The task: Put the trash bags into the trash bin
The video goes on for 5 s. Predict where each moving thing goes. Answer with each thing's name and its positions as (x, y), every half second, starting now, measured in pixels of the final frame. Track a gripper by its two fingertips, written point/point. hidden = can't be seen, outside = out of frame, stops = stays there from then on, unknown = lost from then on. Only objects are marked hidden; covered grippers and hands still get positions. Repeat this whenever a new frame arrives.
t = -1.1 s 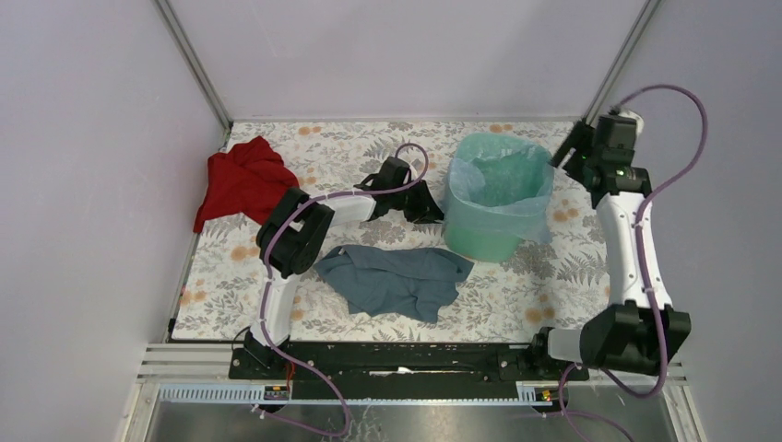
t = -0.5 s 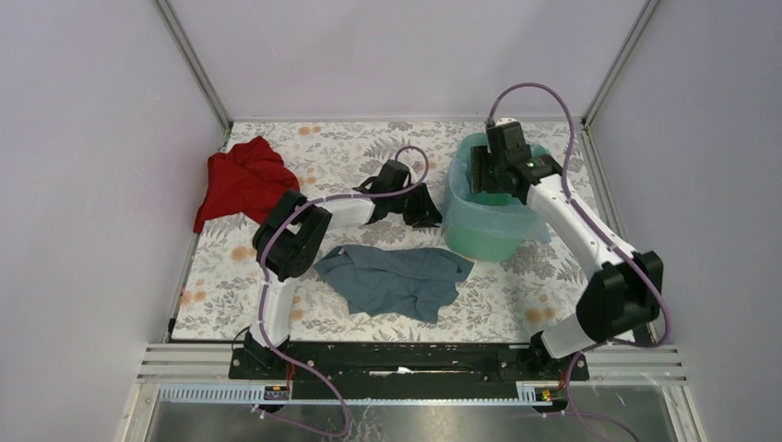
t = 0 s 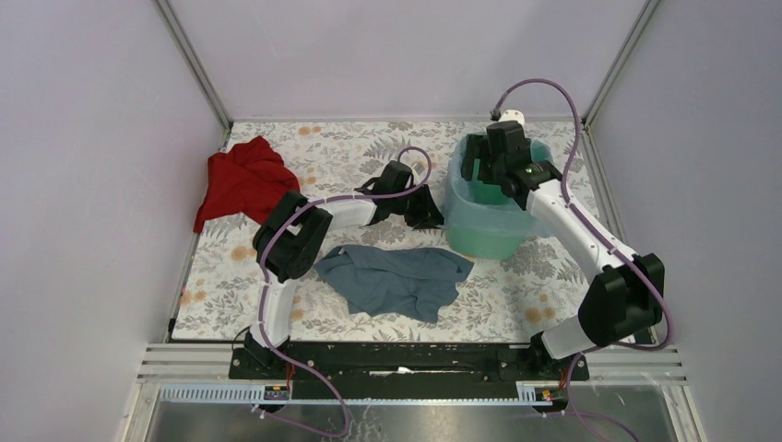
green bin lined with a translucent blue bag: (496, 195) (496, 194) (497, 192) (497, 192) (497, 192) (499, 190) (504, 184) (507, 181) stops
robot's left gripper: (442, 226)/(447, 224) (440, 229)/(445, 227) (439, 227)/(446, 224) (438, 227)/(447, 223) (438, 226)/(448, 222) (442, 219)/(452, 215) (445, 222)/(456, 216) (427, 207)/(450, 199) (409, 197)/(433, 193) (372, 149)/(403, 154) (353, 166)/(386, 171)
robot's right gripper: (469, 169)/(504, 171) (475, 152)/(510, 153) (479, 183)/(515, 185) (473, 196)/(509, 198) (464, 190)/(496, 194) (473, 181)/(506, 186) (474, 179)/(507, 184) (496, 153)/(533, 157) (495, 159)/(535, 160) (451, 241)/(482, 243) (465, 227)/(499, 236)

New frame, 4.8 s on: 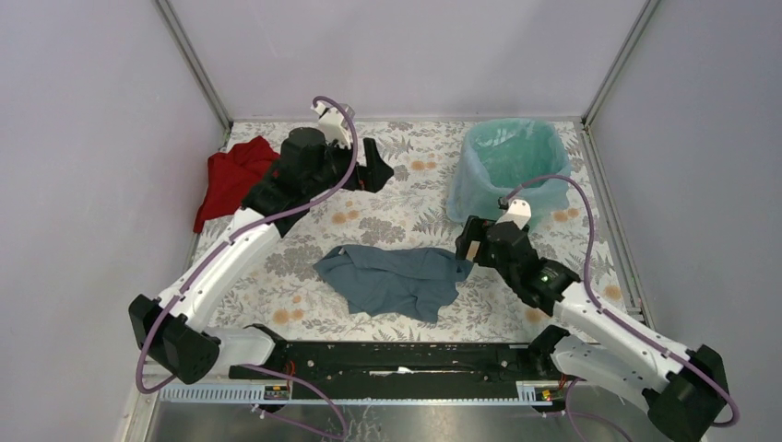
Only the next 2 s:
green bin lined with a translucent blue bag: (507, 181) (511, 173) (540, 146) (548, 136) (549, 130)
robot's left gripper: (360, 164)/(392, 170) (346, 161)/(379, 166) (344, 161)/(378, 166) (345, 164)/(378, 169) (342, 154)/(376, 158)
robot's right gripper: (457, 240)/(490, 244) (476, 214)/(506, 227) (499, 180)/(524, 199) (494, 164)/(522, 179) (521, 182)/(556, 192)

